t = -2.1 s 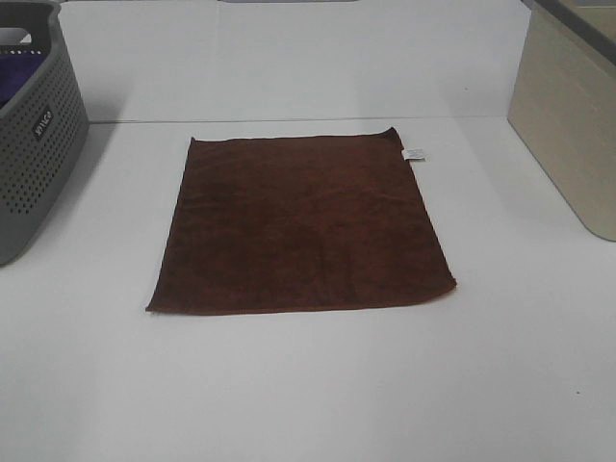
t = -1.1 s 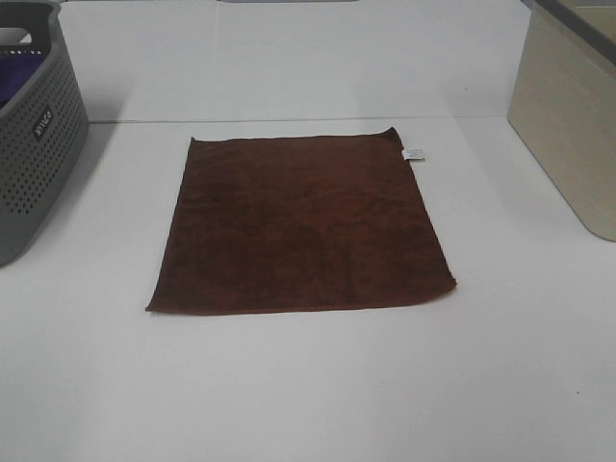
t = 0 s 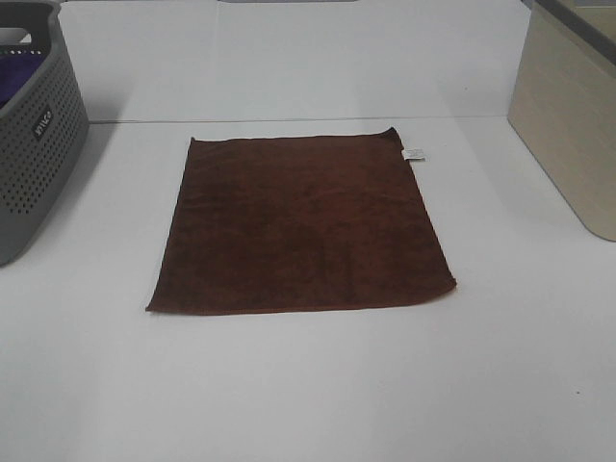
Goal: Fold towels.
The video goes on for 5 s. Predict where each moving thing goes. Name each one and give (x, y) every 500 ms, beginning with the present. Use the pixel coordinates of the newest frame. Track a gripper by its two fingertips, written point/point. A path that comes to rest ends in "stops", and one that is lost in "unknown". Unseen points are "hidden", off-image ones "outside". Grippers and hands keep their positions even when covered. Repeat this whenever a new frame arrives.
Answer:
left gripper: outside outside outside outside outside outside (75, 162)/(24, 175) (149, 221)/(78, 240) (153, 269)/(90, 296) (174, 256)/(124, 291) (206, 254)/(163, 289)
right gripper: outside outside outside outside outside outside outside (501, 200)/(559, 216) (452, 244)/(500, 261) (454, 256)/(497, 278) (415, 260)/(452, 282)

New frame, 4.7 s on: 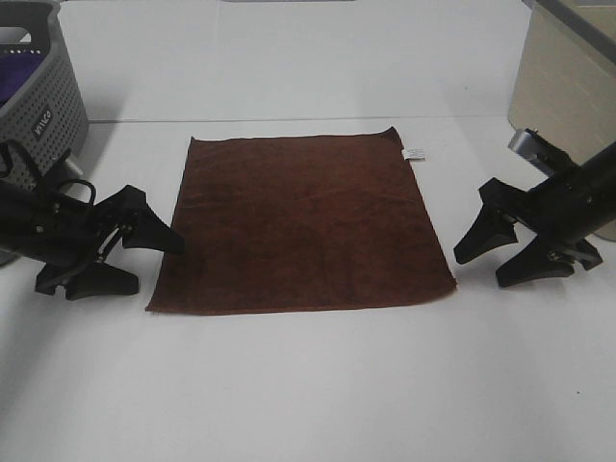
brown towel: (299, 225) (299, 225) (299, 221) (299, 232) (299, 243) (299, 249) (295, 240) (292, 230) (291, 225) (289, 219) (285, 223)
left gripper: (183, 247)/(138, 286) (214, 258)/(174, 290) (193, 285)/(189, 291) (186, 278)/(181, 285) (178, 272)/(173, 278) (171, 261)/(167, 268) (171, 235)/(167, 241) (171, 208)/(167, 214) (174, 195)/(169, 201) (177, 186)/(172, 191) (179, 194)/(168, 201)
right gripper: (457, 259)/(500, 282) (399, 262)/(431, 282) (410, 281)/(415, 287) (418, 271)/(423, 276) (426, 260)/(431, 266) (429, 247)/(434, 253) (415, 223)/(420, 228) (400, 198)/(405, 203) (389, 187)/(394, 192) (395, 184)/(400, 190) (402, 190)/(421, 198)

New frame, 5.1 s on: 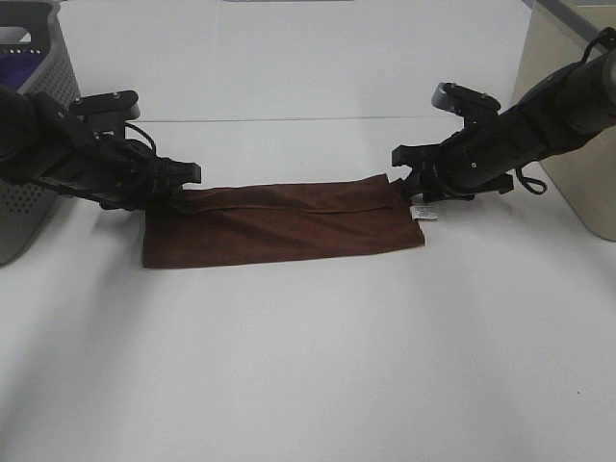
brown towel: (285, 223) (285, 223) (285, 223) (286, 223) (262, 212) (253, 199) (287, 203) (300, 208) (314, 211) stops
left gripper: (179, 195)/(167, 202) (183, 198)/(155, 210) (186, 200)/(142, 217) (191, 204)/(154, 220) (180, 186)/(174, 190) (209, 153)/(204, 156) (299, 158)/(292, 162) (346, 164)/(327, 173) (333, 133)/(275, 160) (286, 147)/(227, 162) (258, 156)/(198, 165)
right gripper: (403, 191)/(423, 199) (408, 201)/(439, 210) (412, 211)/(455, 222) (415, 218)/(467, 229) (417, 221)/(468, 231) (418, 223)/(469, 233) (418, 223)/(469, 233) (412, 219)/(463, 231) (381, 197)/(427, 219) (323, 163)/(357, 193) (300, 161)/(331, 191)

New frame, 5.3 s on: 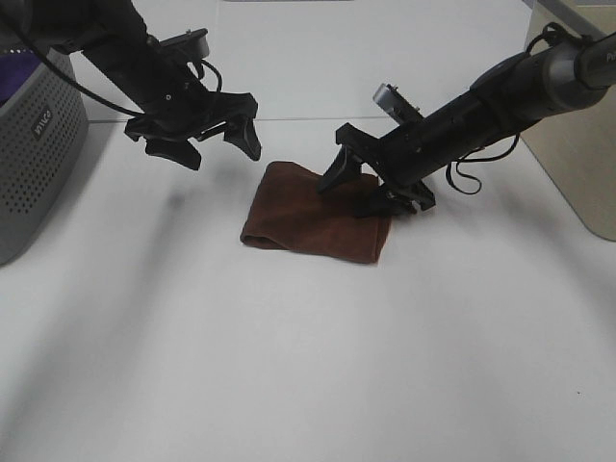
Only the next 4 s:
left gripper: (258, 158)/(198, 167) (226, 140)/(161, 136) (138, 65)/(54, 55) outside outside outside outside outside outside
right gripper: (320, 190)/(355, 215) (368, 145)/(417, 160) (421, 129)/(480, 141) (502, 193)/(570, 197) outside outside outside outside outside

